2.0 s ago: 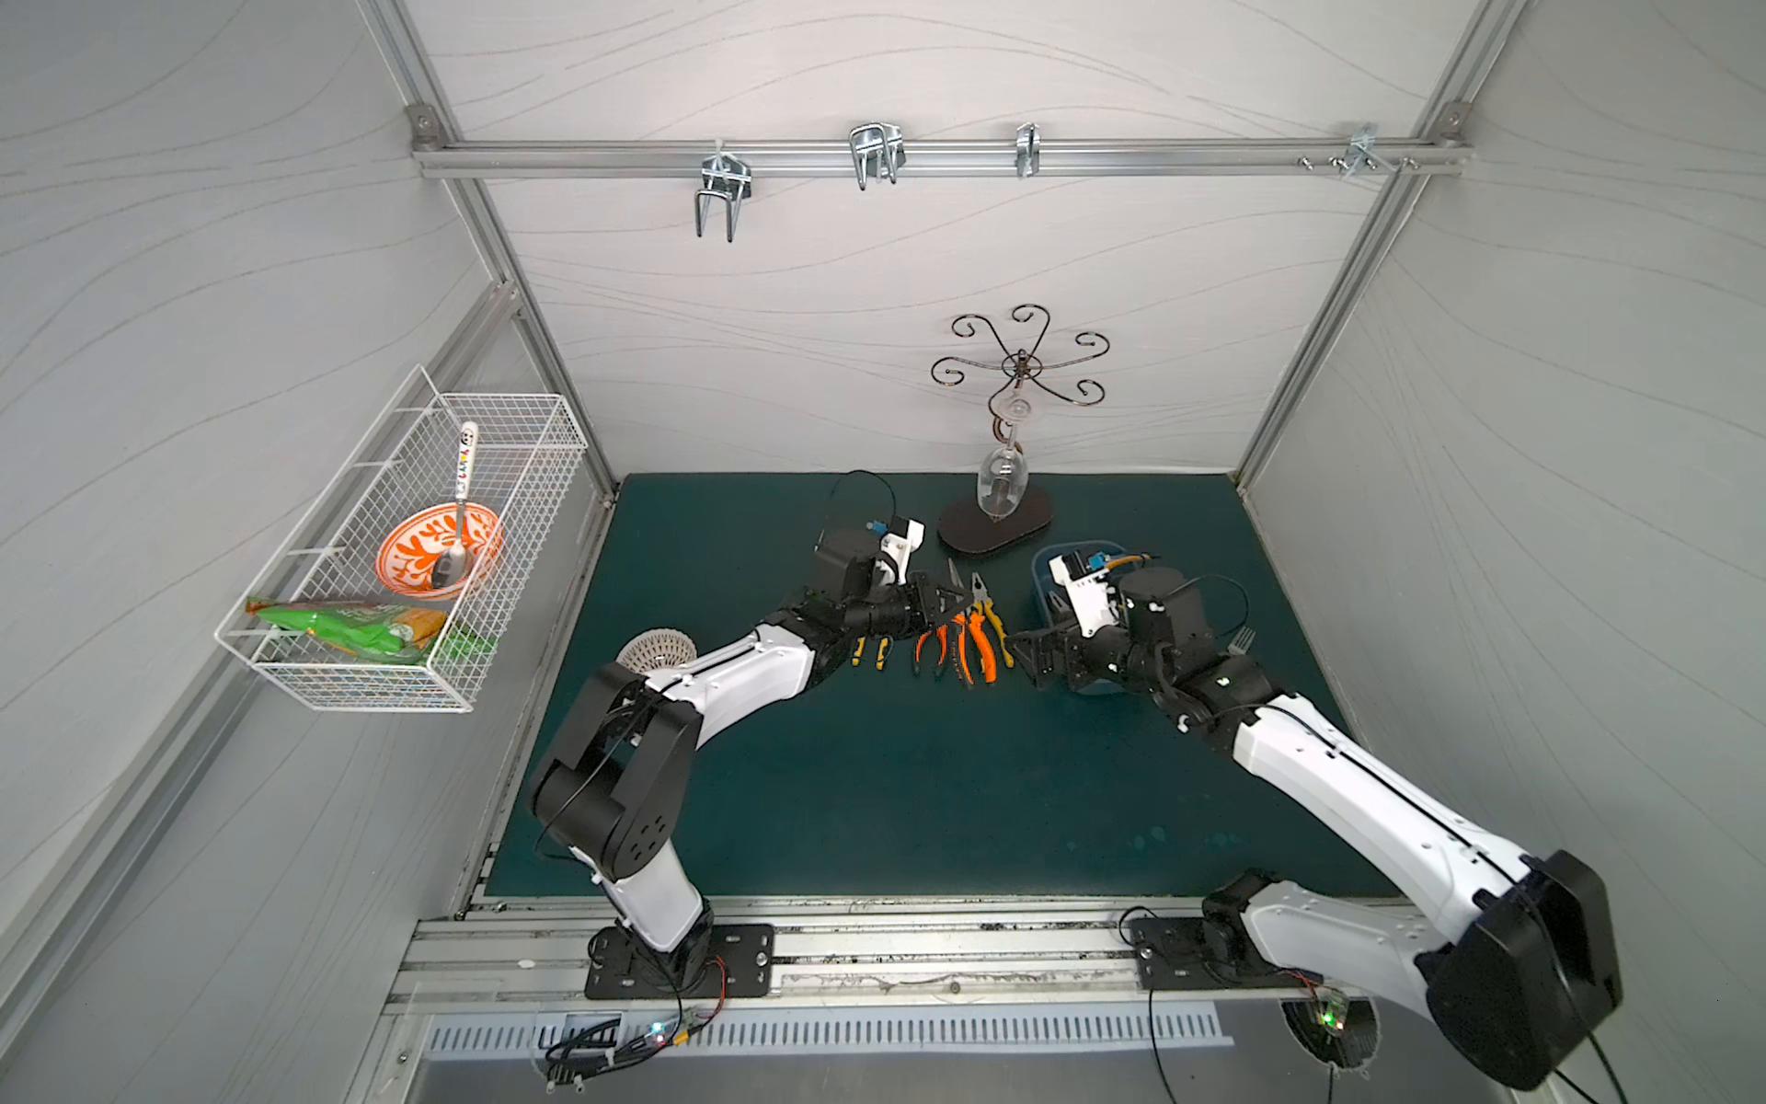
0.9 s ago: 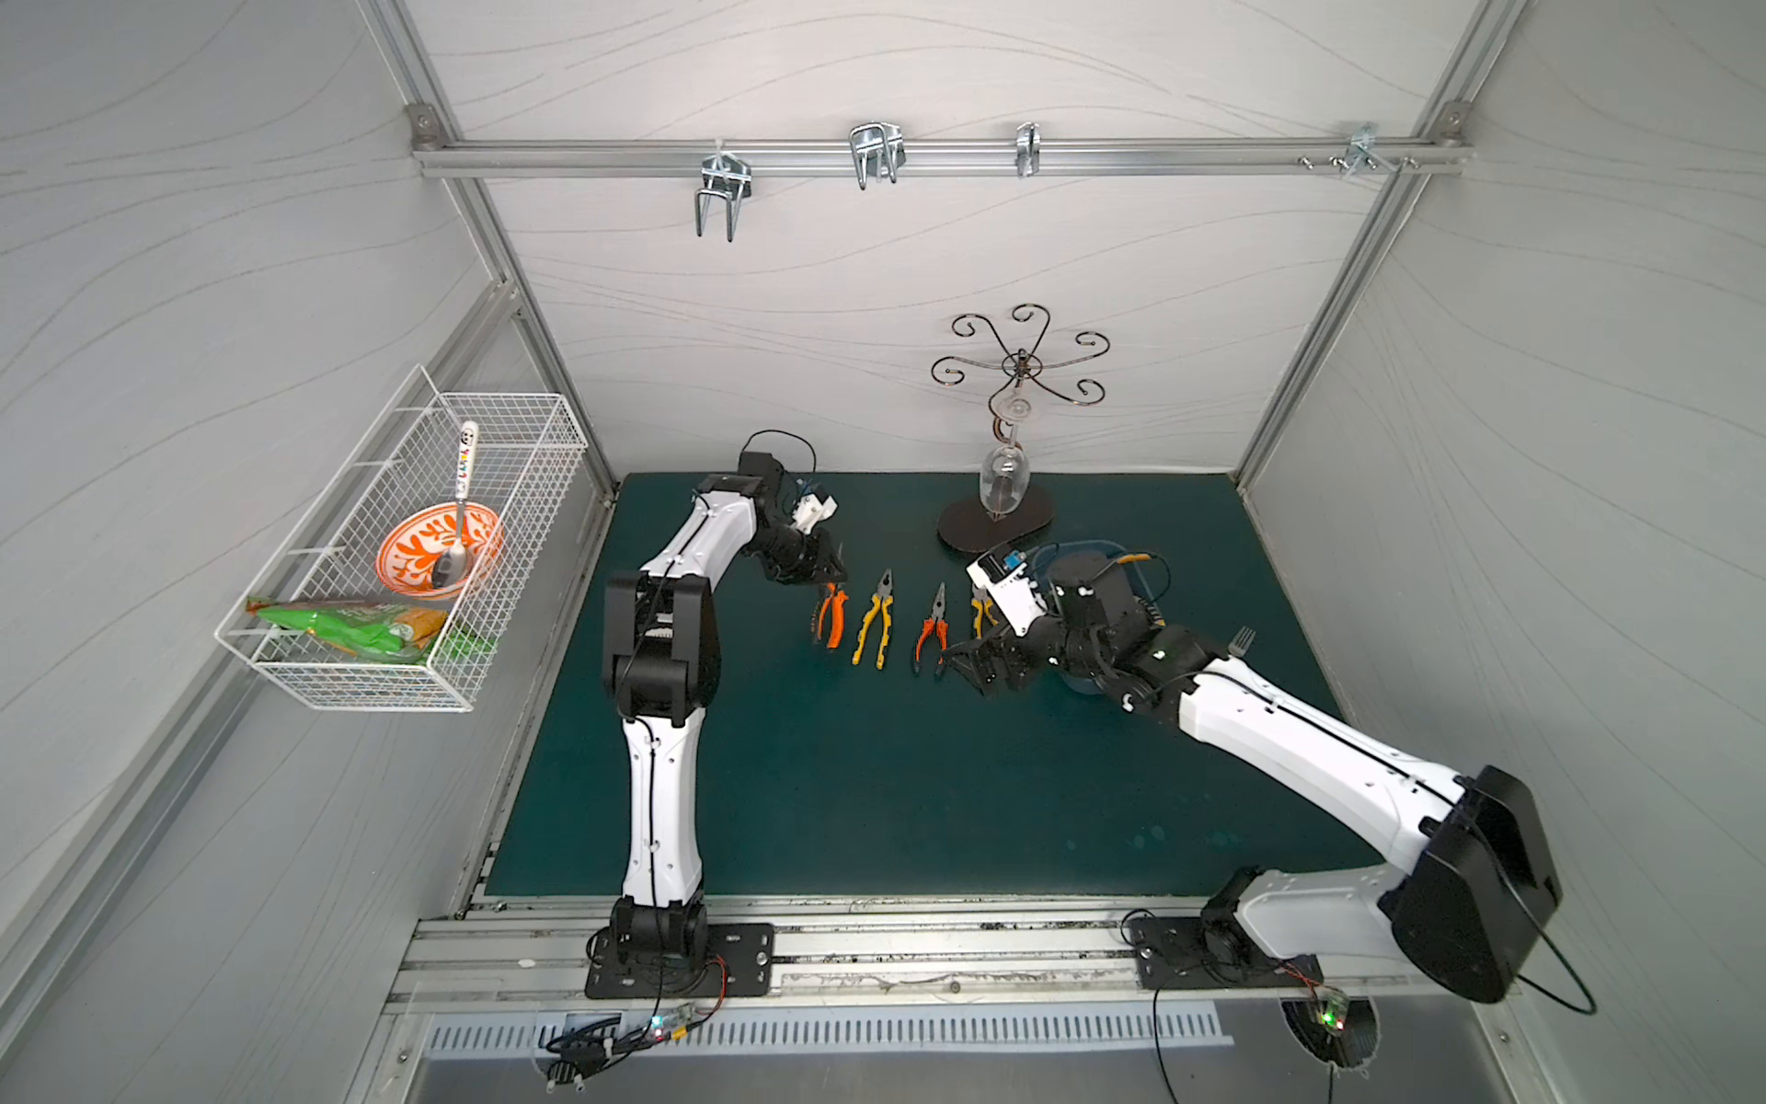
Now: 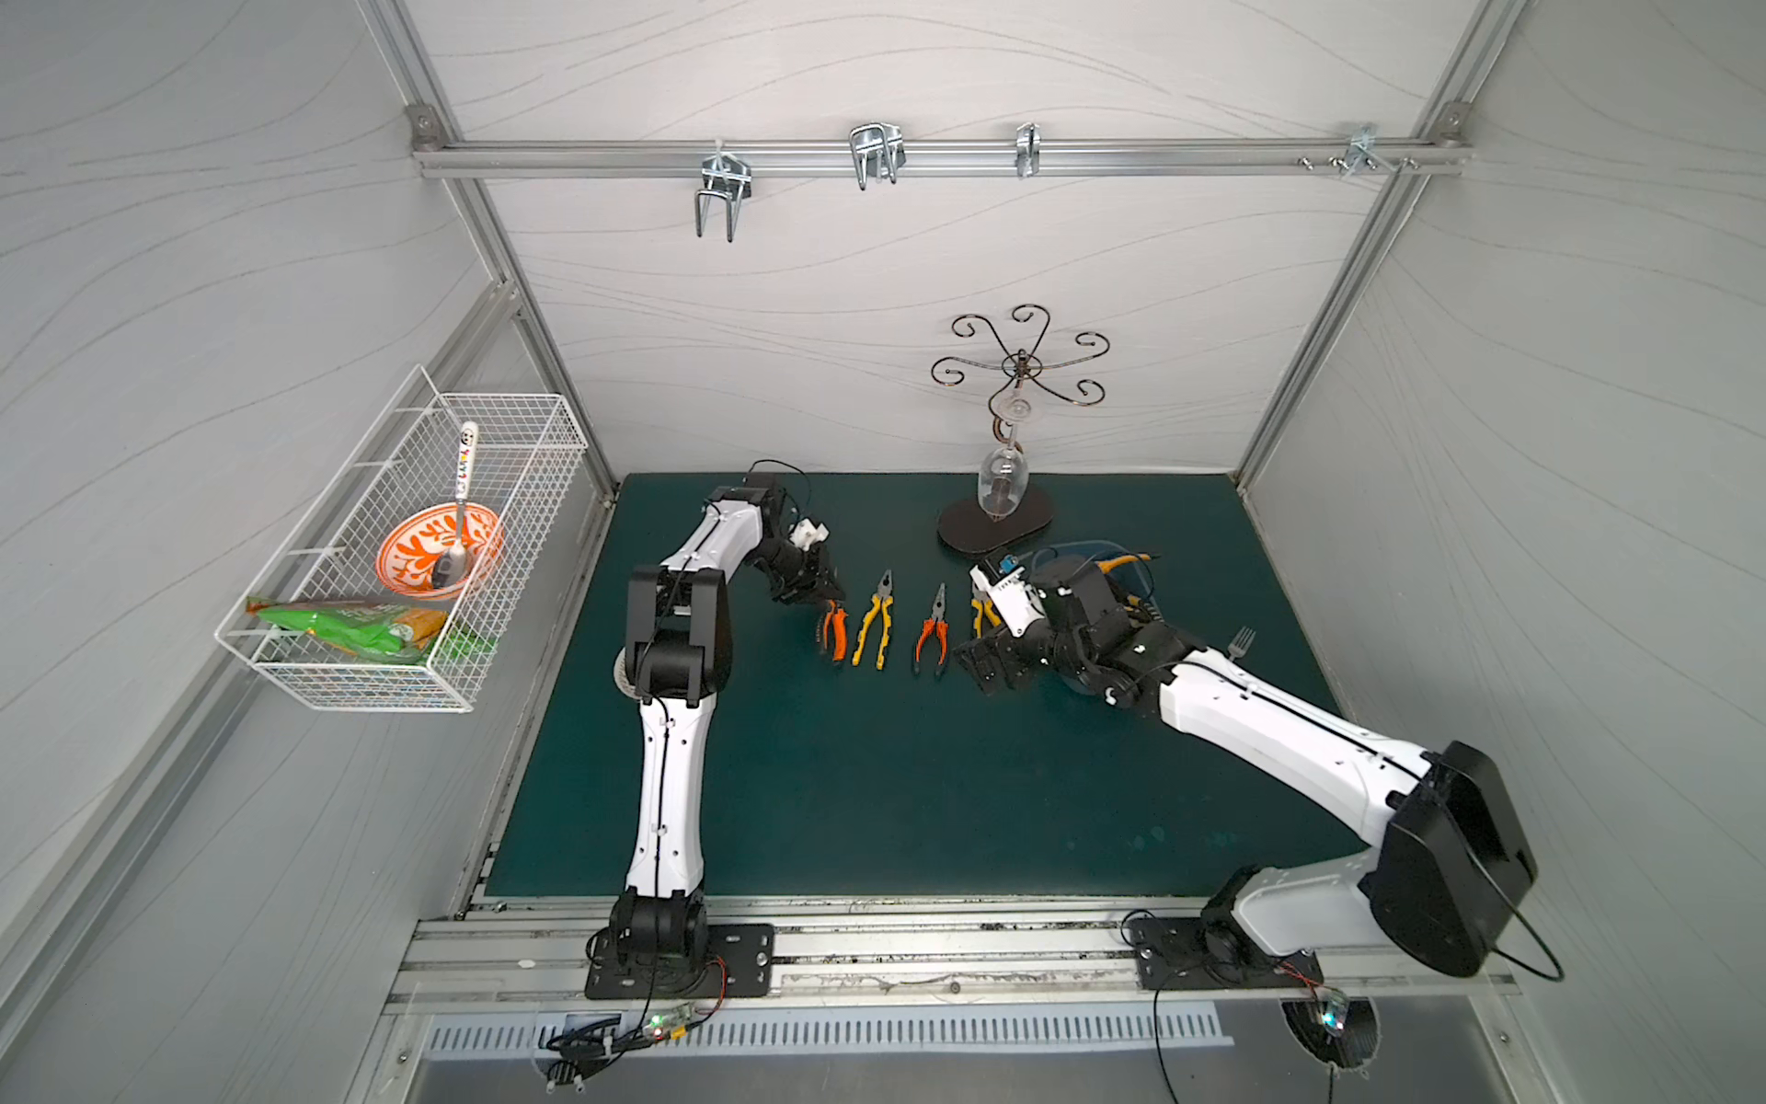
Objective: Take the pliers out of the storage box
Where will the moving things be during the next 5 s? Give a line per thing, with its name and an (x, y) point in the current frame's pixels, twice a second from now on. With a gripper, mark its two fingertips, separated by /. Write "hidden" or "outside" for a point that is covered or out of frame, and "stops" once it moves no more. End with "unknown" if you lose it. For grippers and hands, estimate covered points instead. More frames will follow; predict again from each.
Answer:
large bright orange pliers: hidden hidden (1090, 629) (1090, 629) (1090, 629) (1101, 626) (1104, 604) (1071, 555) (1011, 552) (990, 559) (988, 560)
left gripper: (839, 588)/(825, 593) (847, 585)/(820, 602) (839, 588)/(817, 613) (897, 620)/(877, 649) (955, 651)/(938, 684) (955, 650)/(939, 683) (960, 640)/(946, 671) (974, 607)/(966, 638) (979, 540)/(980, 569) (991, 518)/(993, 544) (993, 521)/(994, 534)
right gripper: (955, 654)/(982, 687) (960, 649)/(988, 682) (1051, 599)/(1068, 632) (1069, 602)/(1089, 632) (1087, 604)/(1109, 632) (1102, 617)/(1113, 629) (1112, 610)/(1118, 624) (1085, 577)/(1087, 591) (1045, 575)/(1048, 586) (1027, 581)/(1029, 592) (1024, 580)/(1031, 602)

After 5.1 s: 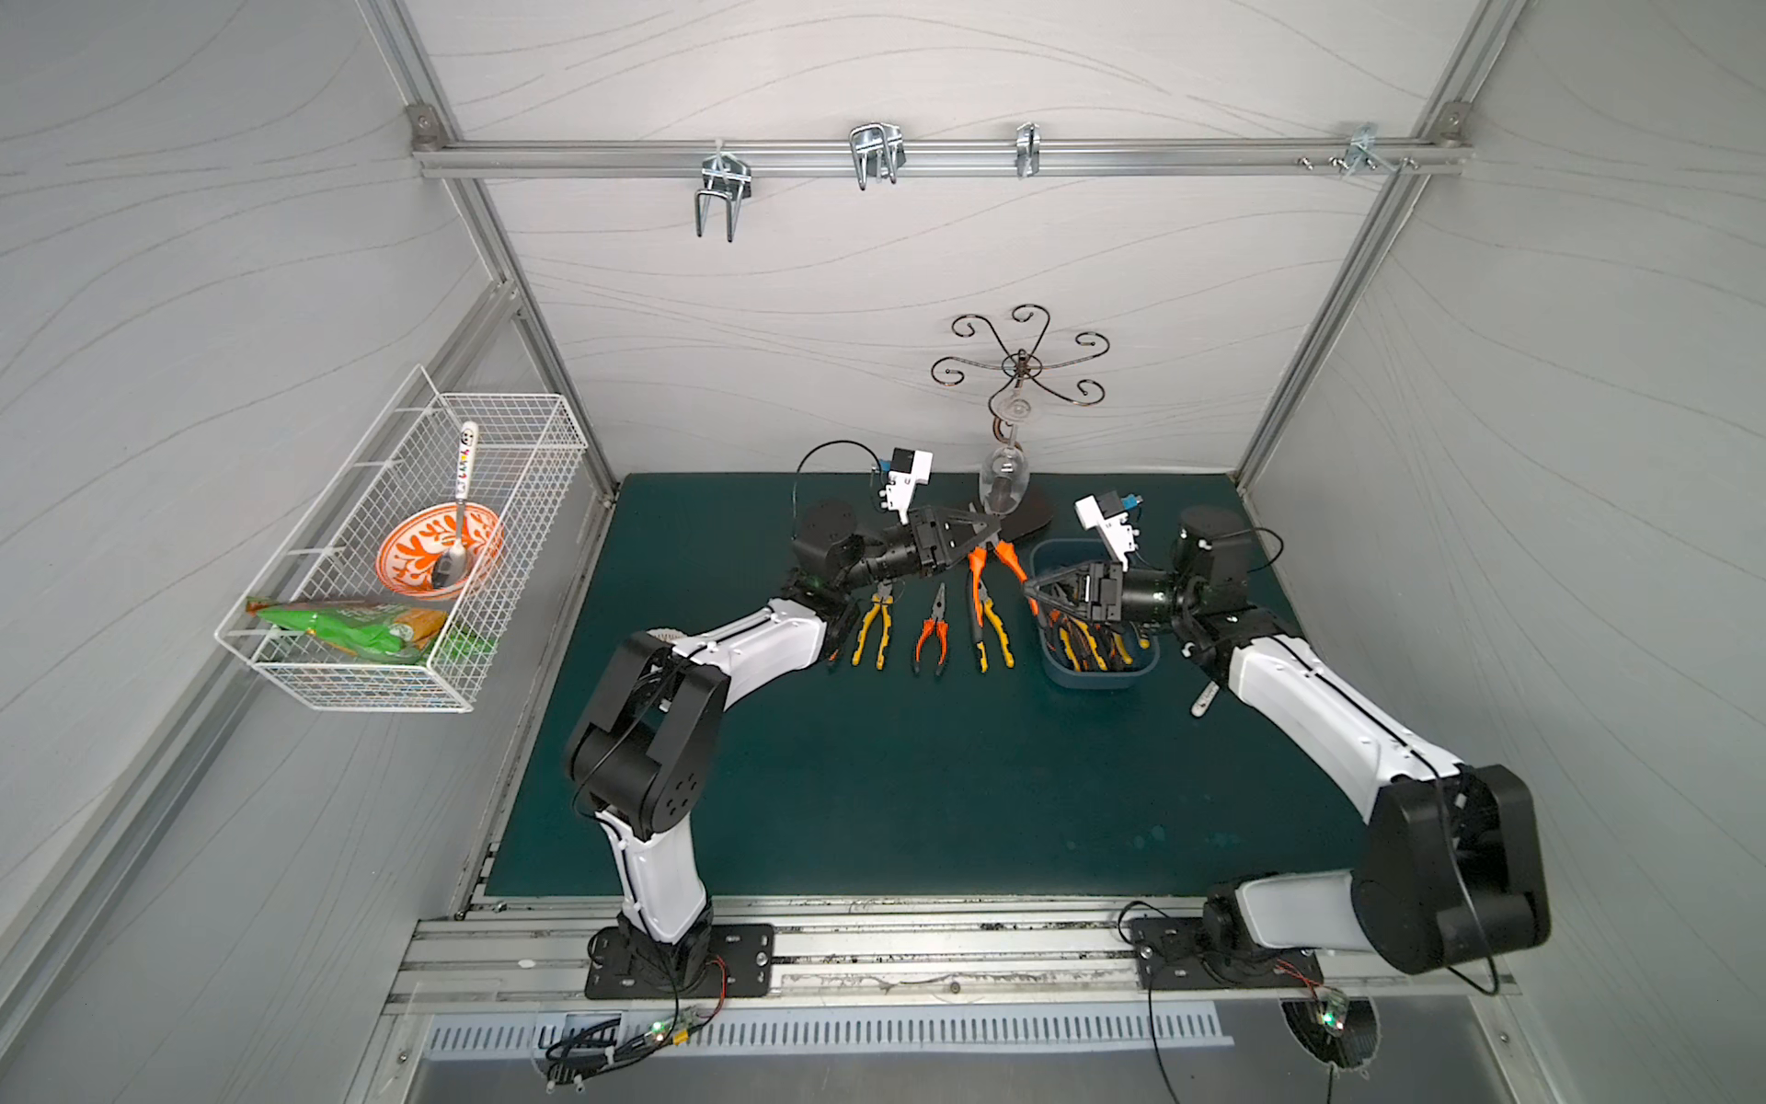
large bright orange pliers: (988, 560) (965, 599) (949, 684) (988, 731) stops
left gripper: (993, 522)/(993, 533) (963, 558)/(963, 569) (950, 641)/(946, 652) (990, 689)/(982, 700) (1005, 684)/(995, 696) (1006, 678)/(987, 701) (995, 671)/(981, 700) (992, 678)/(976, 711) (995, 689)/(973, 726) (991, 687)/(968, 726) (988, 676)/(968, 715)
right gripper: (1024, 580)/(1032, 604) (1003, 607)/(1014, 634) (982, 677)/(1005, 711) (1017, 730)/(1044, 768) (1025, 739)/(1052, 775) (1039, 720)/(1063, 758) (1065, 641)/(1083, 676) (1075, 598)/(1090, 627) (1069, 601)/(1088, 625) (1065, 621)/(1085, 635) (1071, 624)/(1079, 635)

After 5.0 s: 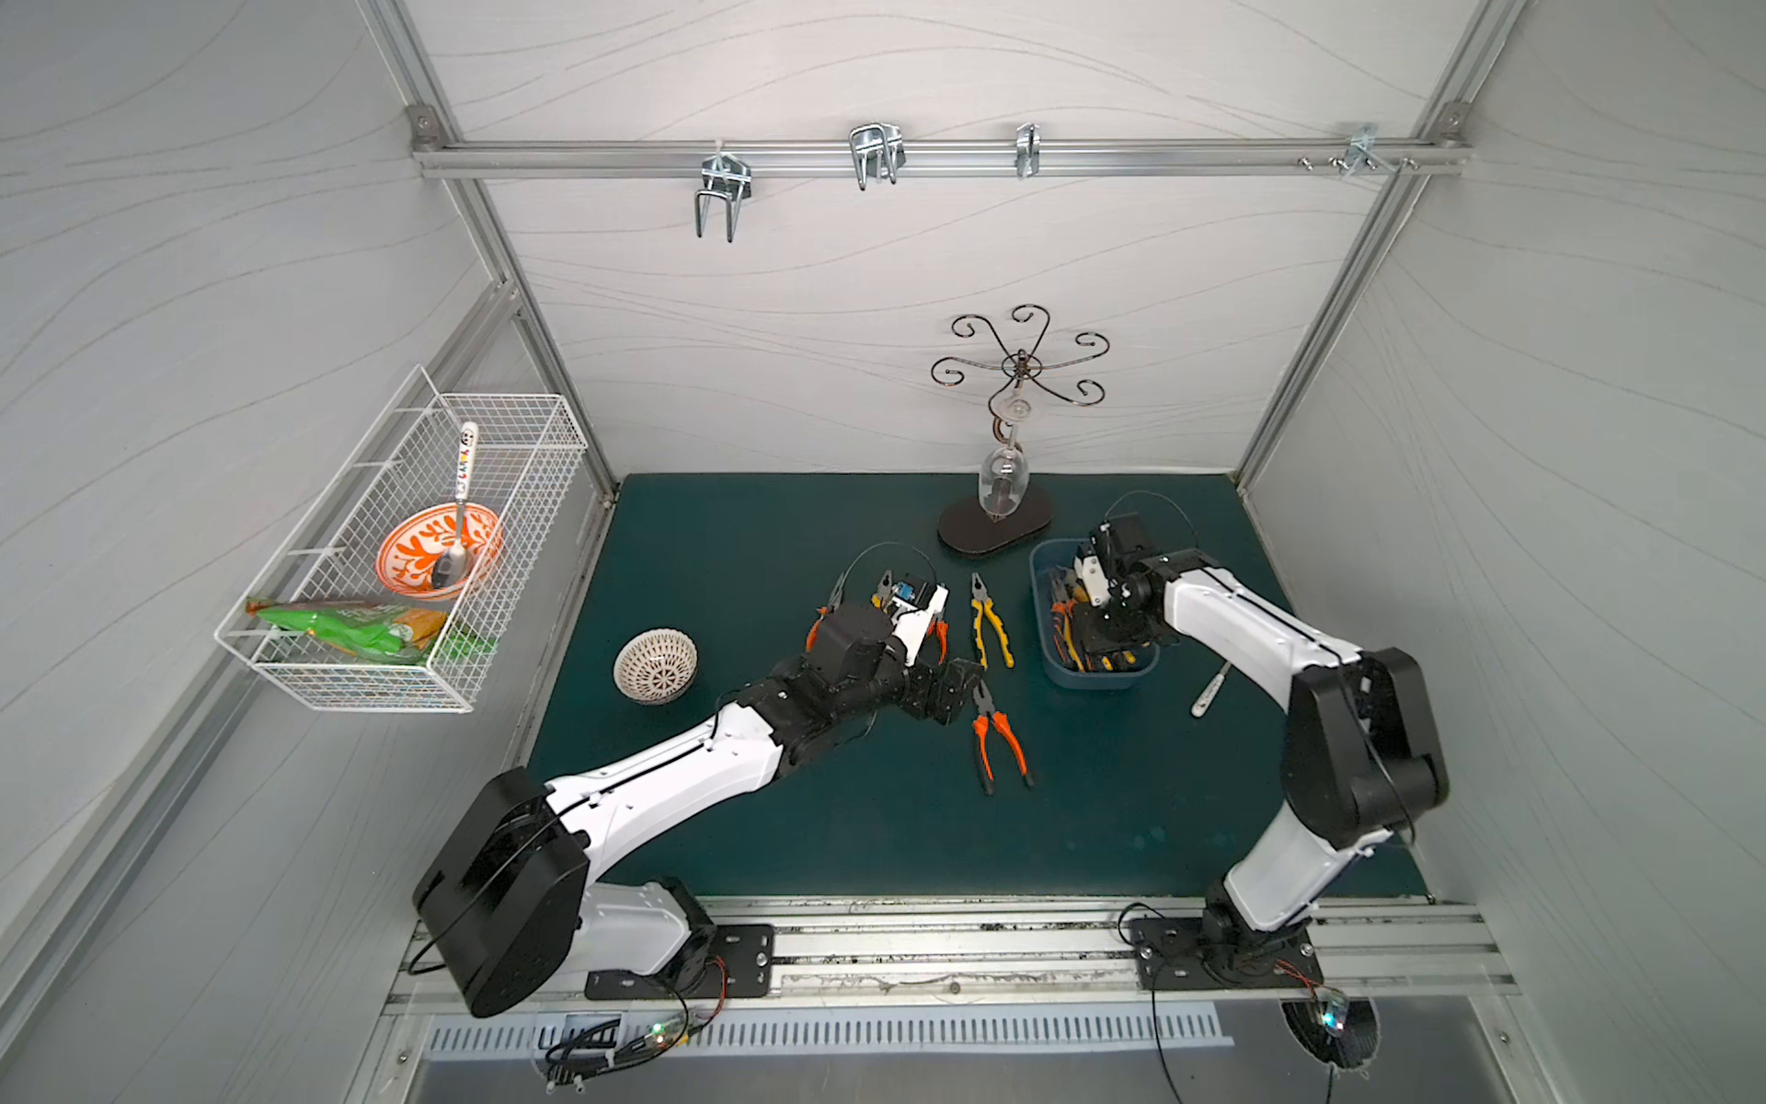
orange and grey long-nose pliers: (1068, 607) (1051, 596) (1006, 602) (991, 608) (977, 623) (943, 713) (937, 739) stops
left gripper: (988, 676)/(968, 715) (988, 649)/(980, 679) (996, 609)/(995, 640) (993, 604)/(992, 628) (984, 616)/(982, 631) (949, 704)/(942, 716) (943, 735)/(932, 746) (954, 733)/(941, 748) (969, 719)/(948, 748) (974, 703)/(959, 738) (985, 696)/(966, 734)
right gripper: (1071, 624)/(1079, 635) (1057, 624)/(1062, 638) (1020, 635)/(1025, 649) (1007, 636)/(1015, 655) (998, 640)/(1013, 670) (1009, 718)/(1030, 755) (1006, 789)/(1040, 824) (1006, 790)/(1041, 826) (1012, 775)/(1043, 813) (1044, 696)/(1062, 737) (1068, 618)/(1085, 651)

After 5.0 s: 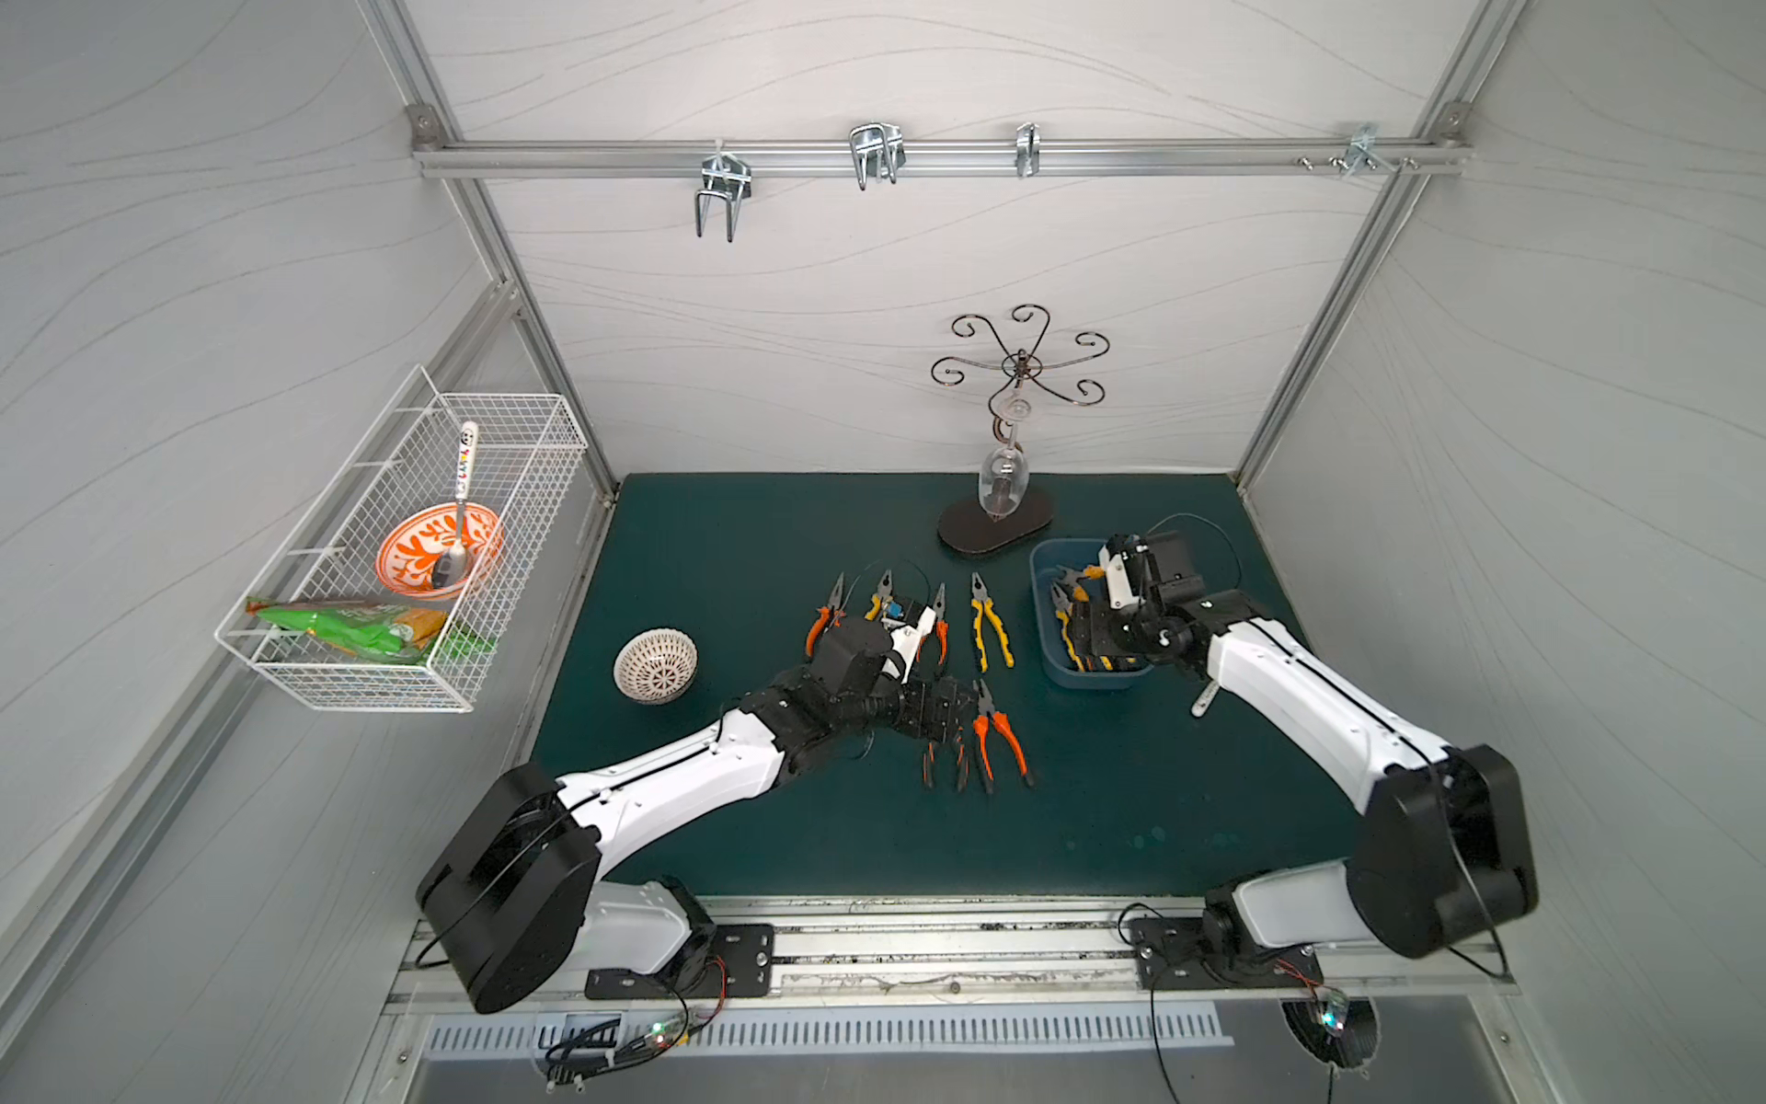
yellow long-nose pliers: (1079, 627) (1079, 627) (1076, 624) (1076, 617) (1078, 609) (1024, 611) (991, 624) (991, 624) (953, 681) (915, 737) (895, 756)
left gripper: (985, 696)/(966, 734) (991, 690)/(971, 729) (991, 687)/(971, 726) (984, 676)/(967, 712) (965, 640)/(957, 674) (972, 601)/(972, 634) (980, 594)/(980, 620) (980, 599)/(980, 613) (950, 642)/(948, 656) (920, 696)/(914, 708) (903, 719)/(893, 730)
right gripper: (1068, 618)/(1085, 651) (1062, 613)/(1085, 635) (1071, 627)/(1085, 638) (1080, 627)/(1089, 638) (1084, 629)/(1090, 642) (1041, 636)/(1046, 650) (1010, 651)/(1016, 663) (1007, 646)/(1018, 673) (982, 675)/(1003, 709) (966, 730)/(998, 766) (965, 759)/(1001, 795)

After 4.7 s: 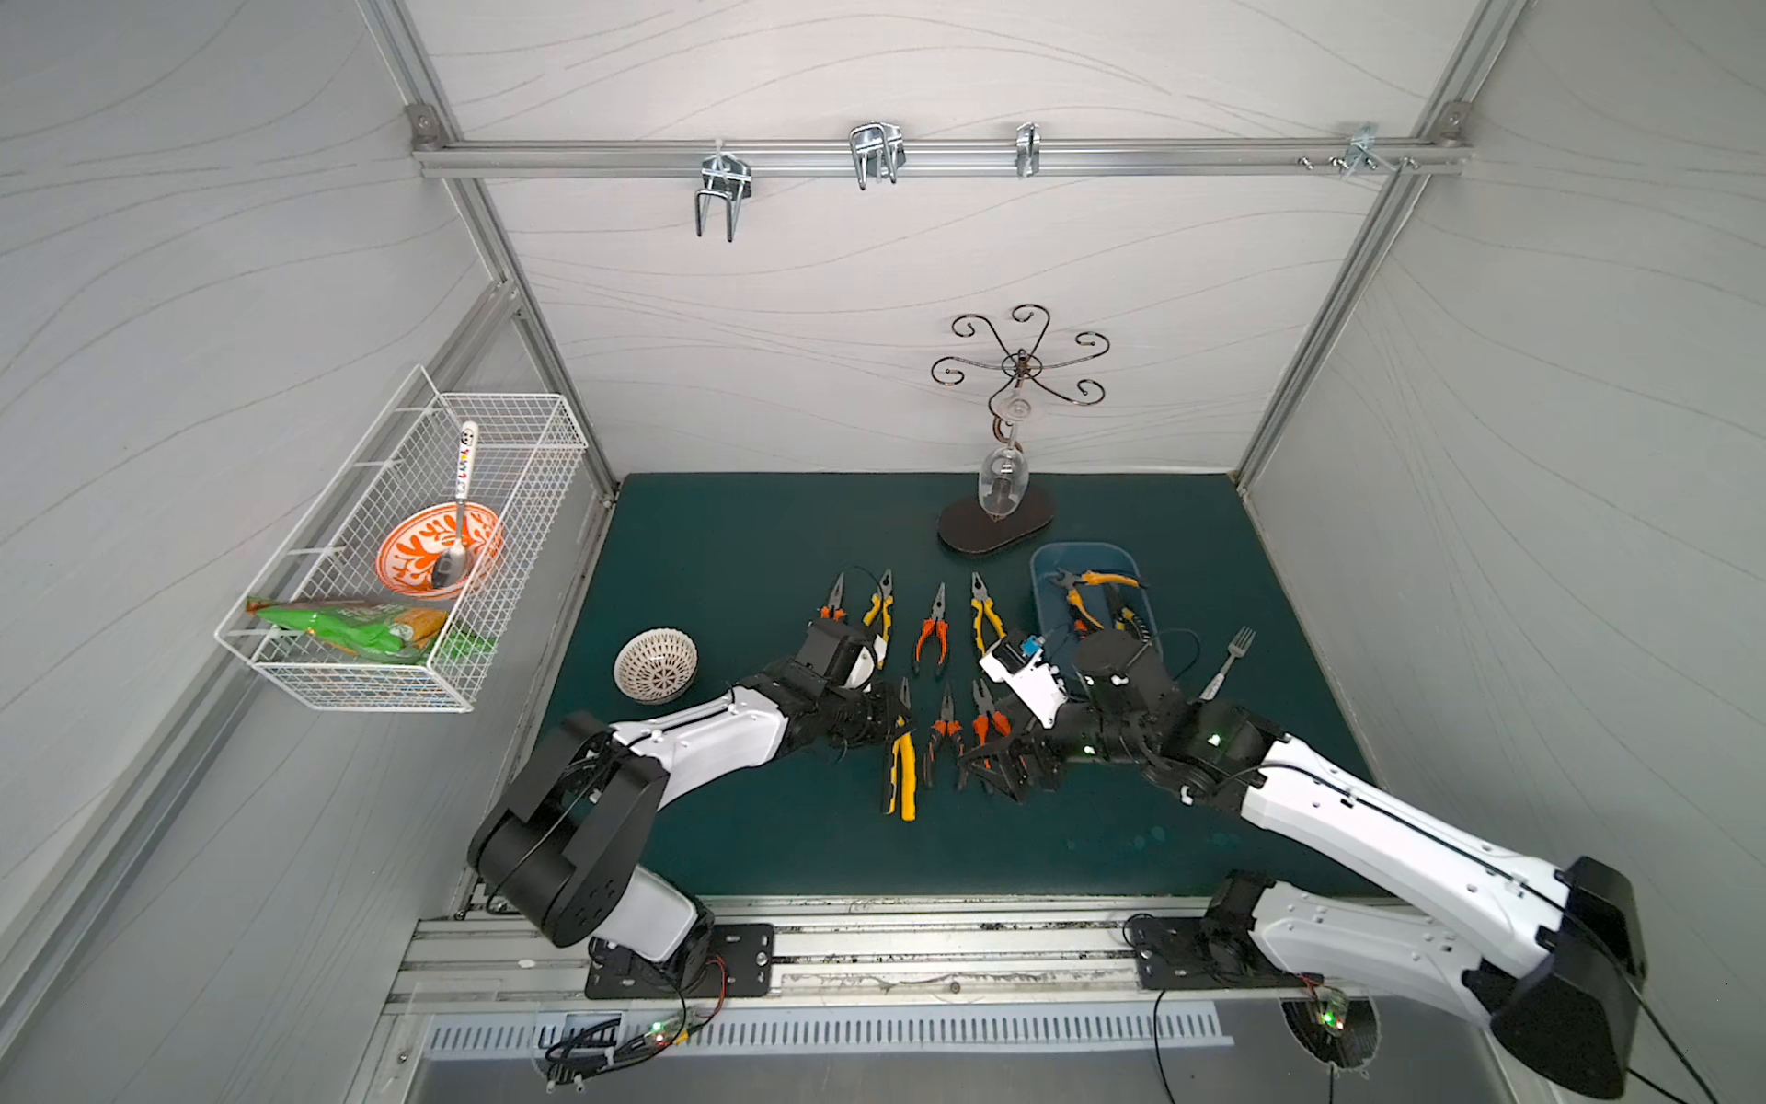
amber and grey pliers: (1098, 593) (1098, 593) (1098, 593) (1098, 593) (1098, 593) (1098, 593) (1097, 593) (1093, 593) (1093, 589) (1085, 579) (1034, 591)
left gripper: (908, 720)/(900, 731) (900, 718)/(888, 729) (911, 709)/(900, 720) (919, 691)/(897, 718) (937, 685)/(919, 719) (961, 700)/(940, 736) (977, 718)/(949, 753) (974, 716)/(947, 752) (960, 711)/(937, 746) (937, 663)/(926, 699) (951, 621)/(948, 657)
right gripper: (963, 759)/(999, 795) (966, 759)/(1002, 795) (971, 756)/(1004, 792) (994, 717)/(1022, 755) (1035, 658)/(1057, 693) (1062, 605)/(1085, 631) (1074, 568)/(1101, 583) (1081, 578)/(1102, 587) (1093, 584)/(1106, 586) (1095, 579)/(1106, 583) (1051, 597)/(1057, 607)

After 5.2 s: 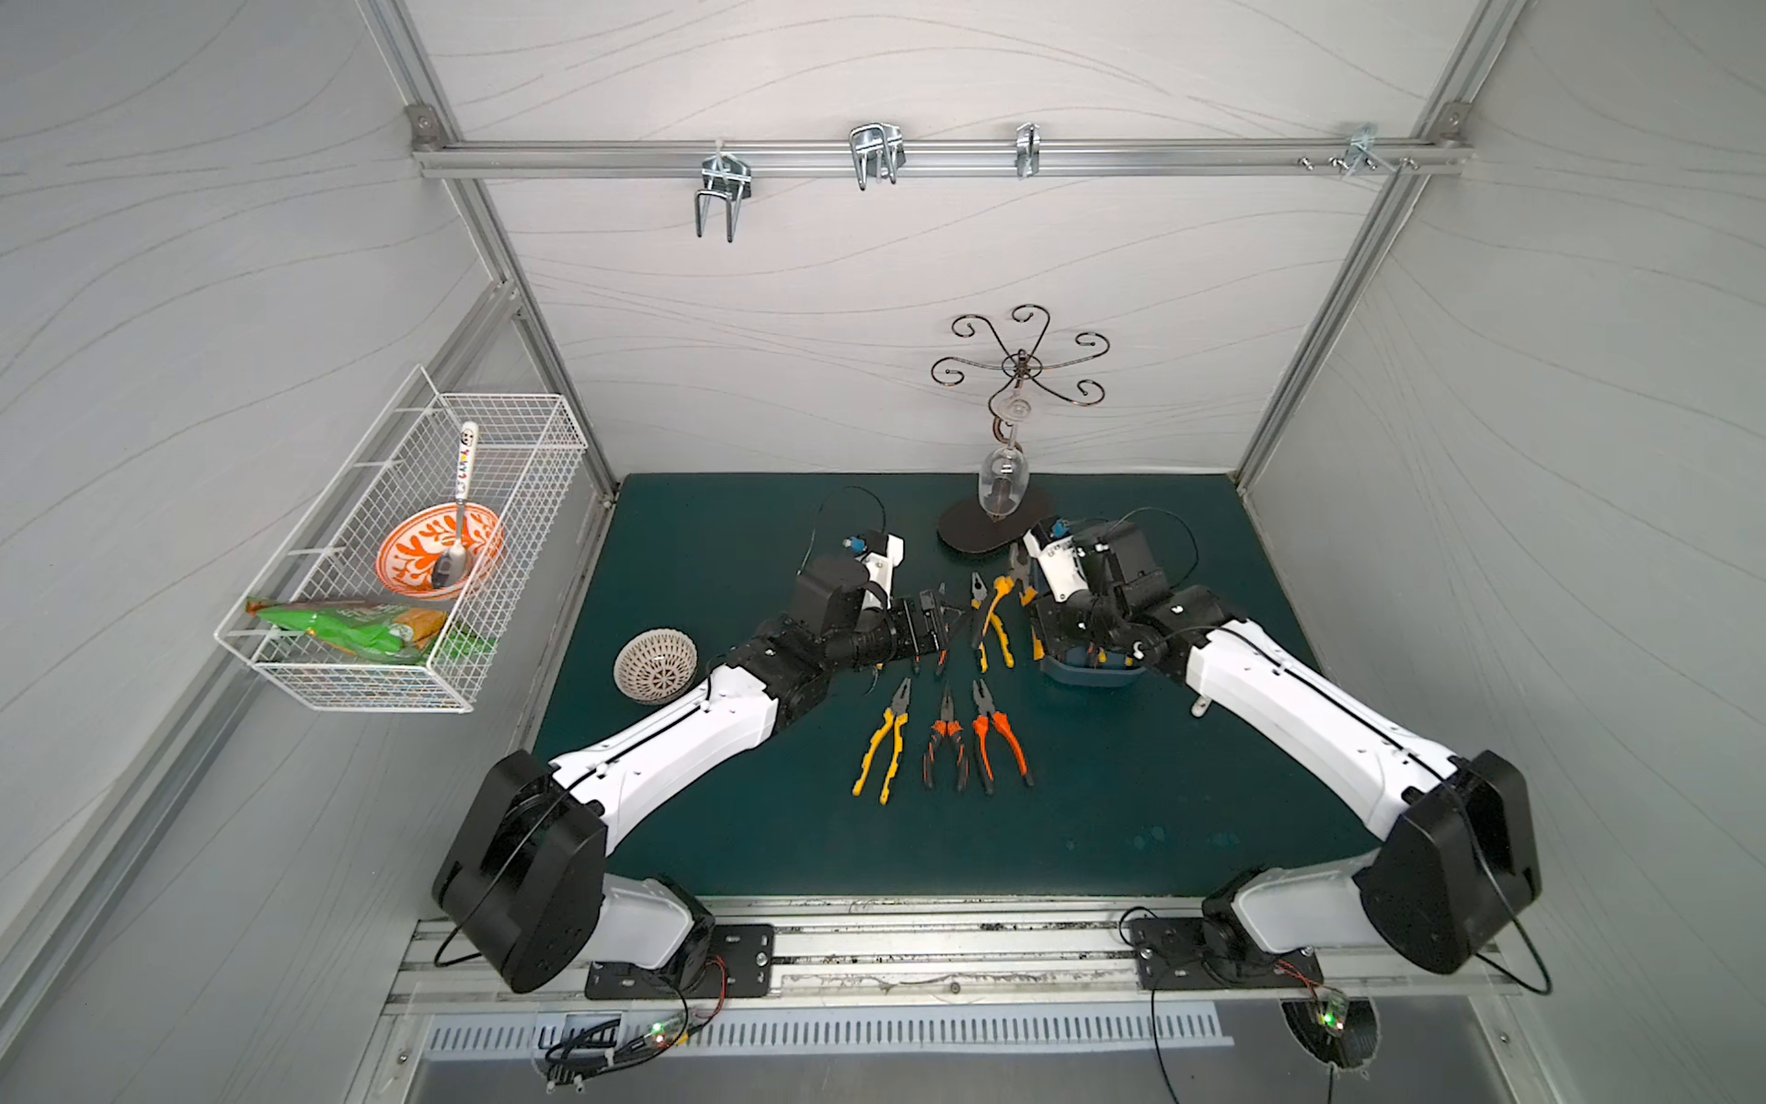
amber and grey pliers: (1013, 596) (988, 615) (981, 622) (977, 627) (968, 627) (916, 647) (843, 698) (821, 729) stops
left gripper: (955, 610)/(952, 646) (971, 599)/(971, 632) (975, 601)/(975, 627) (977, 604)/(977, 622) (968, 608)/(967, 620) (922, 627)/(918, 640) (858, 670)/(850, 682) (836, 702)/(825, 710) (838, 705)/(826, 714) (844, 702)/(822, 712) (853, 687)/(821, 705)
right gripper: (1032, 607)/(1038, 618) (1004, 627)/(1010, 638) (999, 632)/(1005, 643) (994, 634)/(1004, 650) (983, 643)/(1003, 671) (966, 671)/(993, 705) (950, 699)/(981, 735) (937, 726)/(971, 762) (938, 740)/(973, 776) (941, 740)/(977, 776) (950, 714)/(984, 750)

